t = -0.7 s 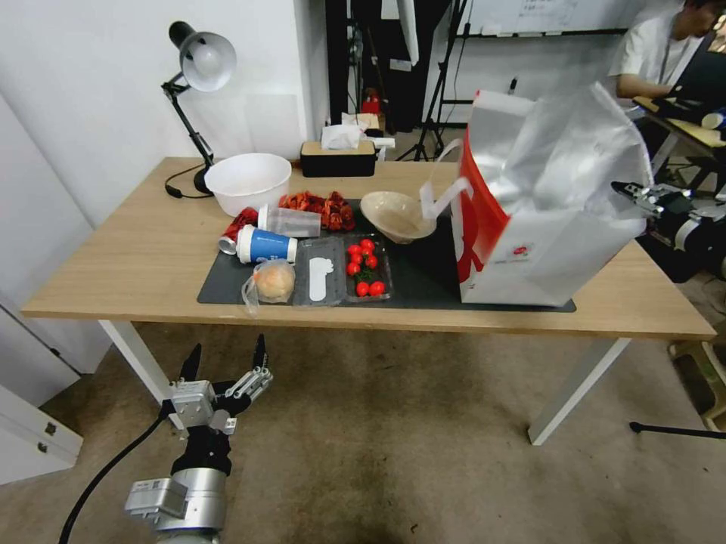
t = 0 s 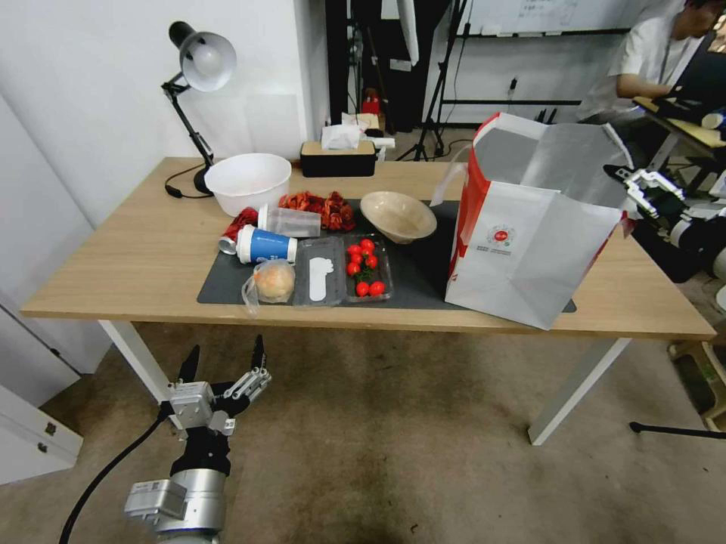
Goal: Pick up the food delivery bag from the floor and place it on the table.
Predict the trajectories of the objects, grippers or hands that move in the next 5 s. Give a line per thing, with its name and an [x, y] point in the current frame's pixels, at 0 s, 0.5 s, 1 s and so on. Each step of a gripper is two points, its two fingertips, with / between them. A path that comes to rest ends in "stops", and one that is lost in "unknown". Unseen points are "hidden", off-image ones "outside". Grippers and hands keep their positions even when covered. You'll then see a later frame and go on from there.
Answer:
robot's left gripper: [201, 346]/[261, 336] [199, 345]/[259, 335] [199, 344]/[259, 334] [197, 342]/[258, 332] [195, 335]/[257, 325] [201, 330]/[263, 322] [203, 330]/[266, 323] [209, 334]/[272, 327] [214, 339]/[276, 333] stops
robot's right gripper: [637, 205]/[611, 166] [639, 195]/[603, 164] [639, 144]/[577, 148] [639, 131]/[572, 142] [637, 141]/[563, 153] [615, 253]/[542, 254] [584, 284]/[510, 283] [541, 320]/[473, 318] [521, 337]/[457, 332] [509, 349]/[446, 344] [508, 353]/[445, 348]

